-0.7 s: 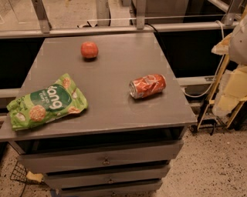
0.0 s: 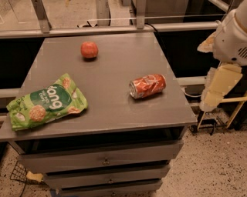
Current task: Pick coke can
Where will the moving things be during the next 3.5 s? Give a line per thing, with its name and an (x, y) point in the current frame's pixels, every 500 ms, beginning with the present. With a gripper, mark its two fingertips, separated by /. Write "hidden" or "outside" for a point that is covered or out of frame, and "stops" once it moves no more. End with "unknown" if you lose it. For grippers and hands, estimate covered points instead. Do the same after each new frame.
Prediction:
red coke can: (148, 86) (148, 86) (148, 86) (148, 86) (148, 86) (148, 86) (147, 88) (153, 80)
robot gripper: (198, 49)/(205, 110) (181, 50)/(192, 107) (164, 50)/(179, 104) (150, 55)/(168, 101) (143, 62)/(164, 101) (142, 70)/(158, 101) (143, 78)/(152, 97) (149, 71)/(157, 90)

